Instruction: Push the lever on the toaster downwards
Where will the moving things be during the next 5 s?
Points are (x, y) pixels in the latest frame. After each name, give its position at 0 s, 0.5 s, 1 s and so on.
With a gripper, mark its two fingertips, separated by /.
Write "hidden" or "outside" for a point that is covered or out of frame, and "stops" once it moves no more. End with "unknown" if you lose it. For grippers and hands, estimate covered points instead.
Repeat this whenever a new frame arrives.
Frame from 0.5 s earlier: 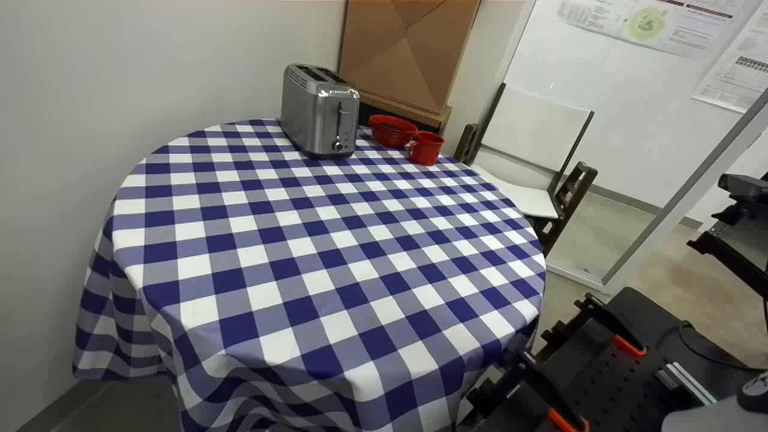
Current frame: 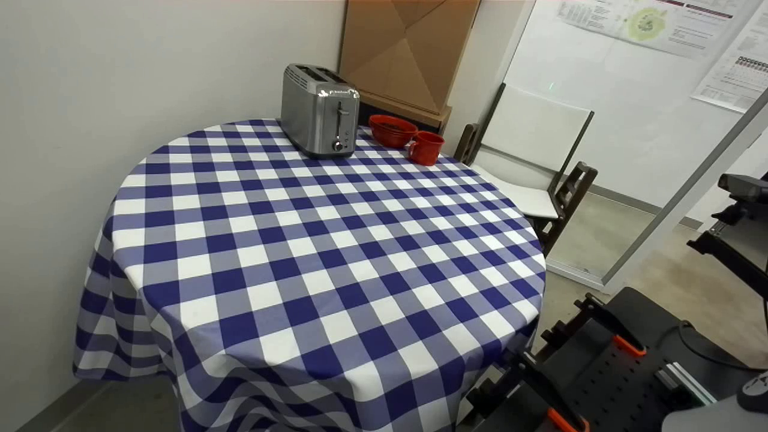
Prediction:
gripper: outside outside outside outside (388, 14)/(355, 4) (363, 30)/(348, 26) (347, 52)/(347, 52) (342, 77)/(342, 77) (339, 91)/(339, 91) (340, 95)/(340, 95) (341, 104)/(341, 104)

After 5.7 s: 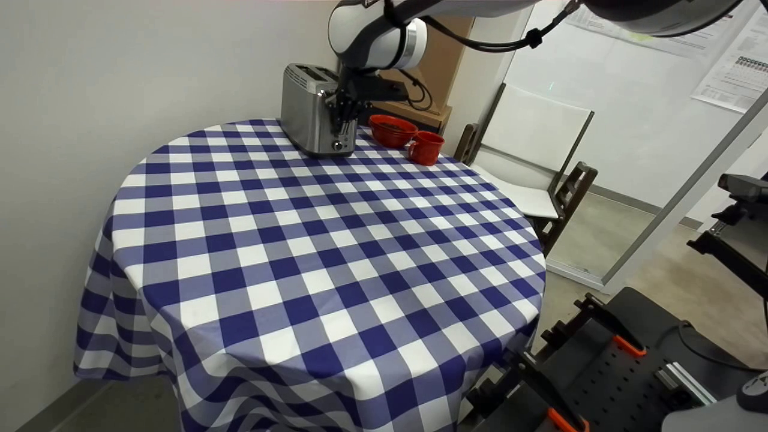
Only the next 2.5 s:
gripper: (341, 132)/(341, 132) (341, 133)/(341, 133) (340, 120)/(330, 120) (358, 80)/(330, 76) (383, 73)/(349, 65) (409, 71)/(374, 62)

